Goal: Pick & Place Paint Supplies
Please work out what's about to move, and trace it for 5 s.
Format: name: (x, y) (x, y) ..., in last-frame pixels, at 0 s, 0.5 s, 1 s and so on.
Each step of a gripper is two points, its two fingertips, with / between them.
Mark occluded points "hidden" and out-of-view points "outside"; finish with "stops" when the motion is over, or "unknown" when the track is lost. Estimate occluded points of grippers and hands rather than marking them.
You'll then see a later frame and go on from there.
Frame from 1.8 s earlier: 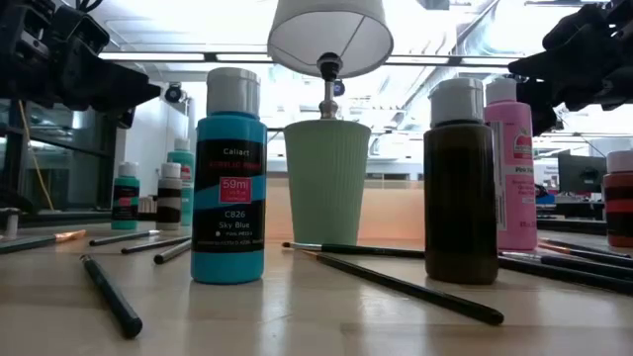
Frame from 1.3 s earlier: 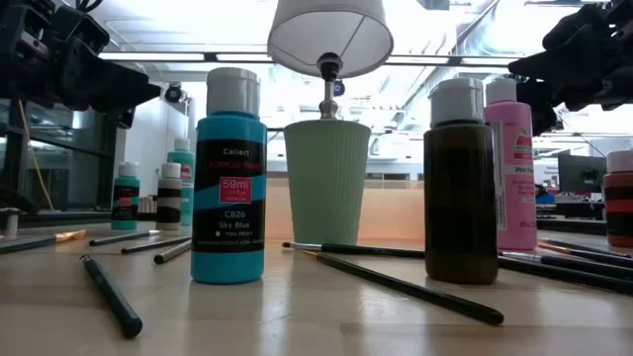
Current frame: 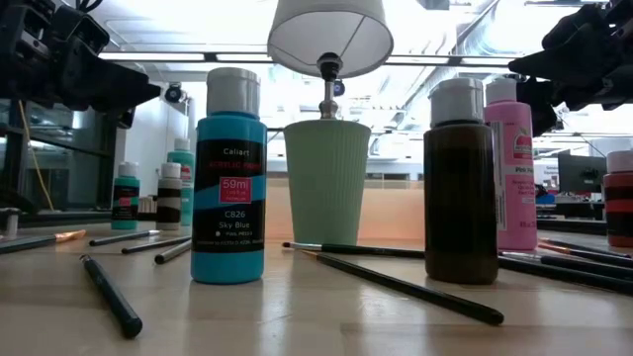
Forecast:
robot's right gripper: (508, 70)/(490, 91) (488, 66)/(479, 91) (485, 67)/(488, 86) (483, 114)/(487, 120) (482, 157)/(487, 160) (458, 168)/(467, 169) (456, 167)/(465, 168) (452, 155)/(461, 158) (475, 163)/(484, 164) (465, 172)/(475, 173) (457, 178)/(468, 179)

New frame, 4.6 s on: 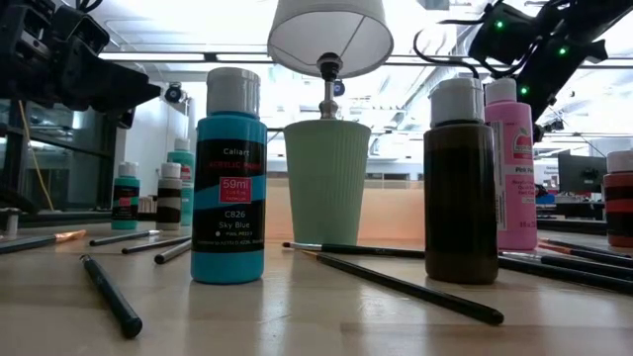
robot's right gripper: (465, 172)/(475, 173) (458, 179)/(468, 180) (458, 177)/(464, 179) (420, 112)/(423, 117) (385, 125)/(386, 128) (378, 167)/(380, 169) (381, 179)/(384, 180) (383, 182)/(389, 182) (388, 154)/(394, 156) (462, 126)/(472, 135) (570, 131)/(597, 135)

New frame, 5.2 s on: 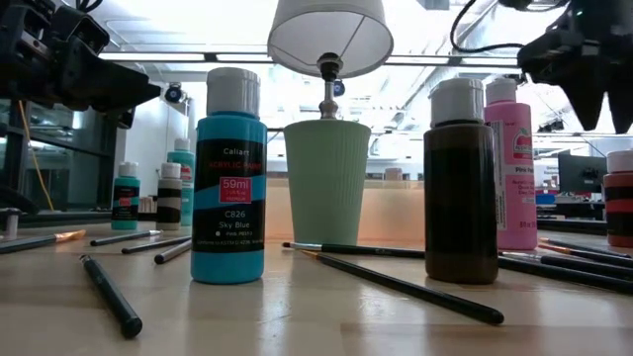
red paint bottle: (624, 200) (624, 200) (624, 200) (624, 199) (581, 169) (526, 131) hidden hidden hidden hidden hidden
robot's right gripper: (594, 130)/(625, 131) (601, 149)/outside (599, 168)/outside (615, 168)/outside (606, 159)/(629, 160) (527, 102)/(542, 108) (444, 91)/(454, 98) (409, 129)/(419, 133) (396, 129)/(400, 132) (334, 147)/(344, 153) (341, 193)/(355, 193)

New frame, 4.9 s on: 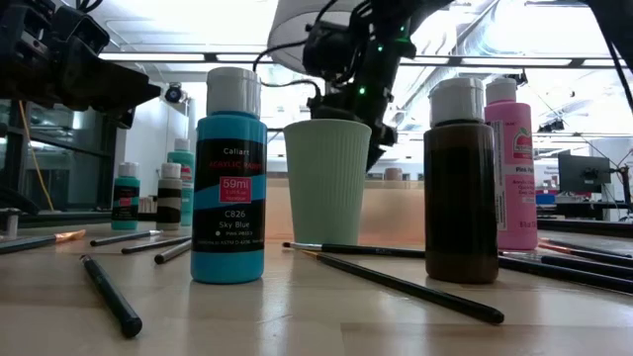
red paint bottle: hidden hidden hidden hidden hidden hidden (278, 164) (277, 163) (279, 174) (278, 191) (278, 195)
robot's right gripper: (340, 184)/(353, 185) (345, 202)/(360, 200) (354, 206)/(361, 200) (352, 215)/(355, 208) (350, 223)/(349, 217) (324, 194)/(326, 192) (251, 141)/(260, 147) (265, 152)/(276, 157) (266, 164)/(276, 169) (259, 163)/(272, 168) (257, 165)/(275, 172)

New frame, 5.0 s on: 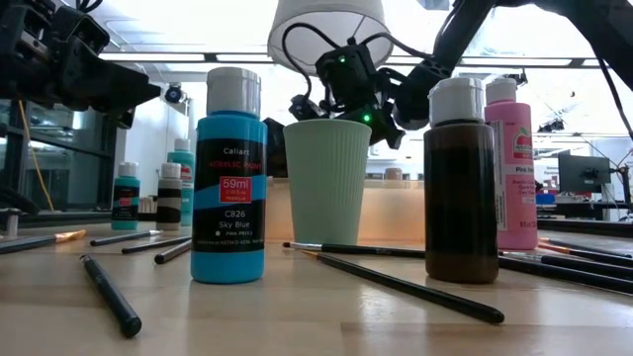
robot's right gripper: (257, 165)/(275, 172) (261, 164)/(279, 170) (259, 158)/(272, 163) (270, 183)/(270, 183) (268, 184)/(268, 184) (267, 191)/(267, 191) (273, 201)/(273, 201) (278, 204)/(278, 204) (275, 189)/(275, 189) (273, 147)/(274, 147) (278, 150)/(281, 151)

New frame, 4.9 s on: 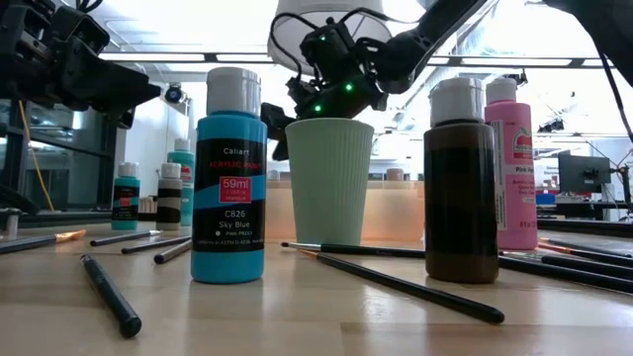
robot's right gripper: (277, 150)/(279, 150) (280, 150)/(282, 151) (277, 160)/(279, 160) (273, 162)/(276, 163) (281, 149)/(284, 149) (357, 123)/(366, 128) (428, 67)/(453, 84) (397, 45)/(422, 69) (463, 45)/(488, 60) outside outside

